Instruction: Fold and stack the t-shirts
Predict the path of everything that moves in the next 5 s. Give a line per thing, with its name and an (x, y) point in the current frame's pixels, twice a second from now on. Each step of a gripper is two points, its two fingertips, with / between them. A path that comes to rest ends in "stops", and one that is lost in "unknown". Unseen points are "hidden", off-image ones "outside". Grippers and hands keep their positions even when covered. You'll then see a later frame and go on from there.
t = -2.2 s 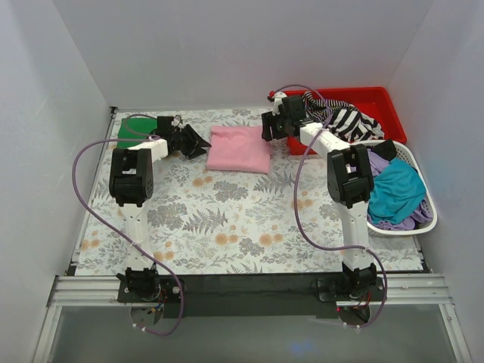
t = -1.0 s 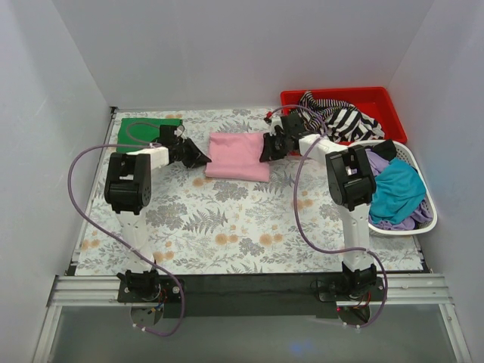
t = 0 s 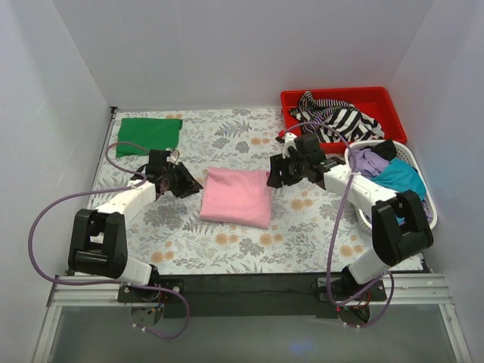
robot's left gripper: (199, 190)/(203, 187) (222, 175)/(225, 172) (226, 179)/(228, 176) (219, 180)/(222, 177) (217, 165)/(221, 162) (213, 210)/(217, 207) (209, 212)/(213, 209) (205, 180)/(210, 177) (196, 187)/(211, 178) (191, 197)/(209, 184) (194, 194)/(212, 181)
robot's right gripper: (267, 183)/(278, 179) (259, 185)/(266, 182) (258, 189)/(265, 187) (267, 189)/(276, 187) (262, 174)/(272, 170) (252, 212)/(261, 208) (262, 216)/(272, 212) (244, 195)/(254, 190) (239, 213)/(248, 207) (260, 176)/(274, 171) (262, 198)/(275, 194)

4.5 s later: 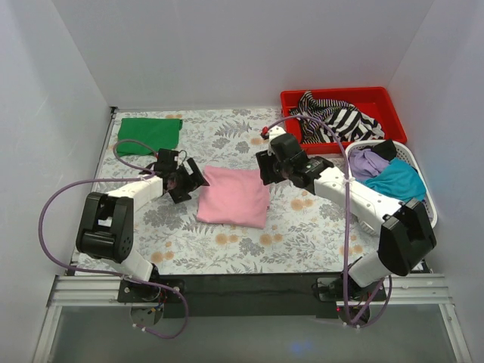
folded pink t-shirt: (234, 197) (233, 197) (231, 197) (231, 197) (236, 198) (249, 203) (250, 185) (246, 167) (229, 141) (204, 125) (166, 118)
robot's left gripper: (191, 197)/(209, 184) (194, 194)/(212, 181) (195, 194)/(212, 182) (195, 195)/(212, 183) (203, 193)/(215, 184) (223, 202)/(224, 201) (232, 179)/(233, 178) (231, 155)/(232, 155) (215, 125)/(216, 124) (184, 115)/(185, 114) (150, 103)/(151, 103)
robot's right gripper: (260, 176)/(274, 171) (262, 198)/(275, 194) (257, 205)/(265, 203) (251, 204)/(264, 202) (263, 190)/(281, 185) (266, 191)/(284, 186) (266, 194)/(284, 189) (265, 194)/(283, 189) (264, 194)/(282, 189) (262, 197)/(278, 193) (258, 200)/(274, 197)

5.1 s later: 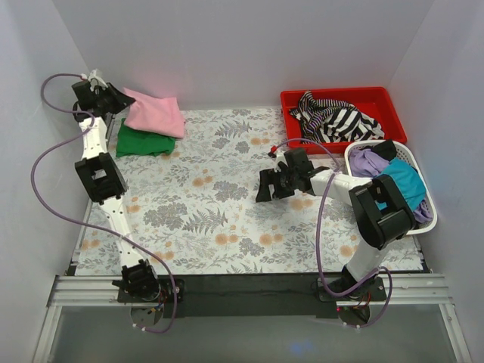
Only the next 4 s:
folded pink t-shirt: (154, 116) (151, 119) (149, 121) (148, 123) (148, 125) (147, 125) (146, 123) (145, 124) (144, 127)
robot's left gripper: (134, 100)/(135, 100) (117, 107)/(128, 98) (125, 107)/(139, 96) (127, 98)/(145, 88) (139, 126)/(153, 116) (131, 113)/(147, 103) (155, 161)/(166, 151) (183, 171)/(200, 158) (193, 165)/(215, 158)
robot's right gripper: (256, 200)/(271, 196) (253, 200)/(267, 197) (249, 201)/(264, 196) (249, 199)/(263, 194) (248, 199)/(263, 195) (248, 200)/(262, 195) (247, 199)/(261, 194) (254, 189)/(270, 184) (274, 172)/(297, 165)

